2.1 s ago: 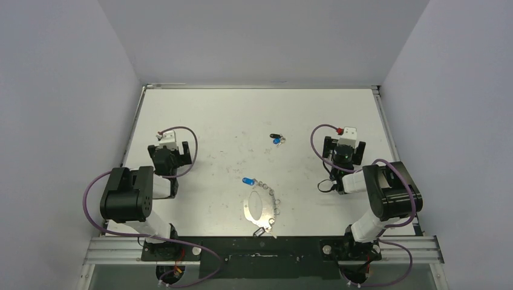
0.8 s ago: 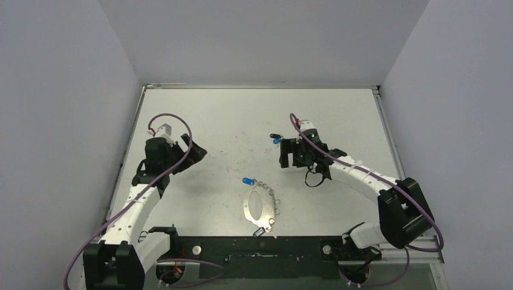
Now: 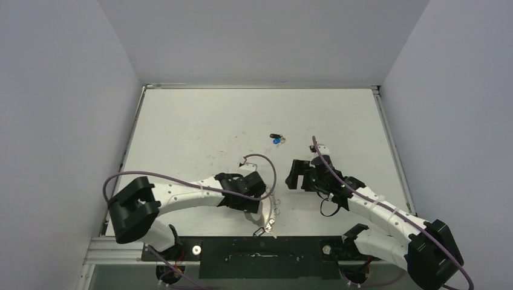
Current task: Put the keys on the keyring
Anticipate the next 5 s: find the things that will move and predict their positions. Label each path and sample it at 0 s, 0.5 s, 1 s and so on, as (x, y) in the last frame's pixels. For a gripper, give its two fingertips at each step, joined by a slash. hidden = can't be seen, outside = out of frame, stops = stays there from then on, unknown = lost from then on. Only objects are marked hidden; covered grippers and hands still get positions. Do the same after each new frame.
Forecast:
large metal keyring plate: (260, 206) (264, 206) (270, 203) (269, 203) (263, 204) (257, 206) stops
key with black tag: (277, 136) (277, 136) (277, 136) (277, 136) (277, 136) (277, 136) hidden hidden (287, 139) (301, 153) (309, 182)
robot's left gripper: (228, 202)/(250, 207) (247, 201)/(264, 208) (250, 195)/(268, 199) (227, 200)/(243, 198) (225, 206)/(240, 203) (221, 205)/(237, 203) (218, 205)/(235, 203) (217, 205)/(234, 203) (218, 204)/(234, 202) (217, 204)/(234, 202) (224, 205)/(239, 203)
robot's right gripper: (286, 181)/(309, 182) (297, 183)/(320, 186) (294, 183)/(317, 186) (279, 196)/(295, 196) (266, 205)/(277, 207) (263, 175)/(279, 176) (276, 147)/(290, 146) (276, 145)/(286, 143) (286, 141)/(287, 140) (305, 147)/(307, 147) (301, 179)/(319, 180)

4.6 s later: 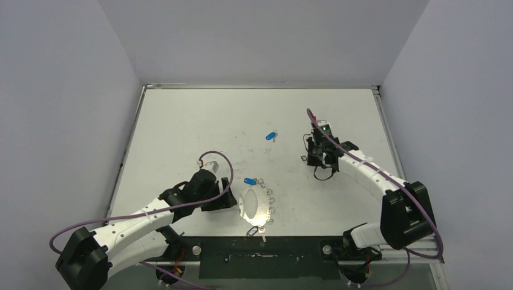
large metal keyring plate: (255, 206) (255, 206) (254, 206) (254, 206) (253, 206) (252, 206) (252, 206) (252, 206) (249, 203) (245, 201) (243, 199)
key with black tag: (306, 159) (310, 190) hidden hidden hidden hidden hidden hidden hidden hidden hidden
robot's left gripper: (219, 204)/(235, 202) (228, 203)/(242, 202) (246, 194)/(258, 194) (243, 190)/(254, 191) (232, 192)/(242, 192) (231, 191)/(240, 191) (232, 196)/(242, 197) (235, 200)/(246, 202) (238, 201)/(248, 203) (236, 201)/(247, 202) (247, 198)/(258, 200)
robot's right gripper: (308, 162)/(311, 162) (298, 181)/(316, 182) (280, 196)/(293, 196) (268, 200)/(273, 200) (265, 197)/(275, 196) (267, 208)/(274, 207) (266, 209)/(274, 208) (271, 207)/(279, 205) (261, 199)/(262, 199) (253, 197)/(261, 196) (271, 191)/(280, 190)

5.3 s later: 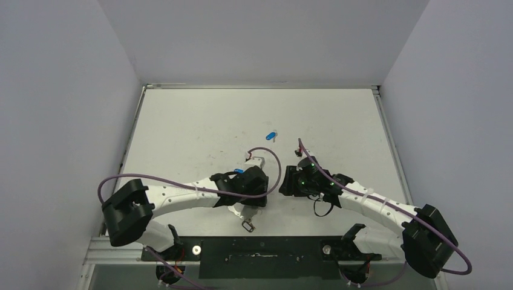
large metal keyring plate: (243, 199) (243, 199) (243, 199) (243, 199) (242, 199) (242, 199) (241, 199) (240, 199) (243, 197) (249, 189) (256, 183)
robot's left gripper: (251, 198)/(264, 201) (259, 202)/(271, 206) (255, 204)/(260, 206) (247, 203)/(253, 205) (237, 203)/(244, 204) (222, 198)/(231, 197) (224, 205)/(233, 204) (231, 197)/(240, 197) (234, 191)/(242, 192) (237, 180)/(244, 183) (247, 181)/(254, 189)
robot's right gripper: (280, 190)/(289, 190) (292, 191)/(303, 193) (291, 193)/(301, 195) (286, 195)/(298, 196) (269, 204)/(281, 201) (260, 188)/(268, 187) (255, 187)/(258, 186) (256, 191)/(257, 191) (257, 187)/(258, 187) (260, 177)/(261, 176) (262, 173)/(263, 173)

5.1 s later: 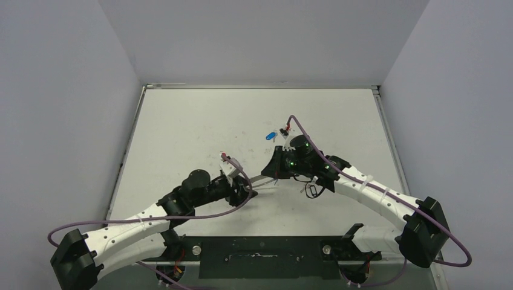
large metal keyring plate: (258, 182) (261, 182) (262, 184) (262, 186) (260, 185) (257, 184) (250, 184) (249, 189) (252, 198) (254, 204) (253, 203)
robot's left gripper: (250, 182)/(257, 191) (256, 182)/(261, 195) (258, 176)/(263, 187) (260, 175)/(264, 183) (261, 174)/(263, 177) (259, 174)/(260, 175) (250, 175)/(251, 177) (248, 186)/(249, 187) (252, 193)/(253, 195) stops
robot's right gripper: (262, 173)/(264, 173) (265, 174)/(266, 175) (263, 175)/(264, 176) (263, 175)/(264, 176) (263, 176)/(264, 176) (259, 173)/(266, 178) (264, 160)/(277, 155) (266, 185)/(270, 165) (256, 203)/(253, 191) stops

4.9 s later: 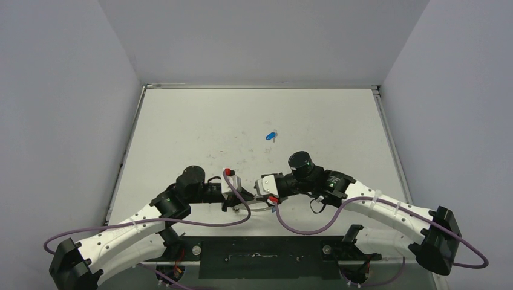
robot's left gripper: (253, 196)/(254, 197) (253, 196)/(254, 197) (250, 189)/(251, 197) (236, 184)/(242, 199) (245, 188)/(248, 195) (246, 188)/(248, 195) (242, 177)/(250, 198) (252, 186)/(254, 197) (254, 195)/(255, 197) (251, 197)/(251, 199) (252, 205)/(252, 207)

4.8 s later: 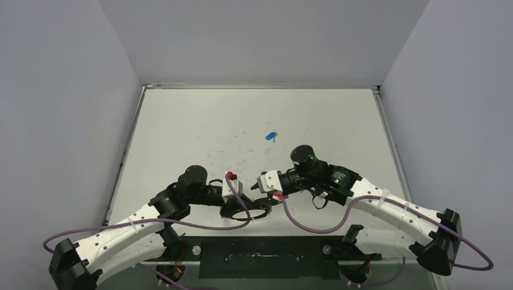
robot's right gripper: (254, 201)/(250, 190) (254, 205)/(249, 194) (251, 207)/(249, 201) (249, 207)/(247, 203) (244, 205)/(243, 203) (244, 201)/(244, 199) (245, 202)/(244, 195) (247, 205)/(242, 189) (251, 211)/(248, 204) (246, 210)/(243, 201) (247, 212)/(242, 200)

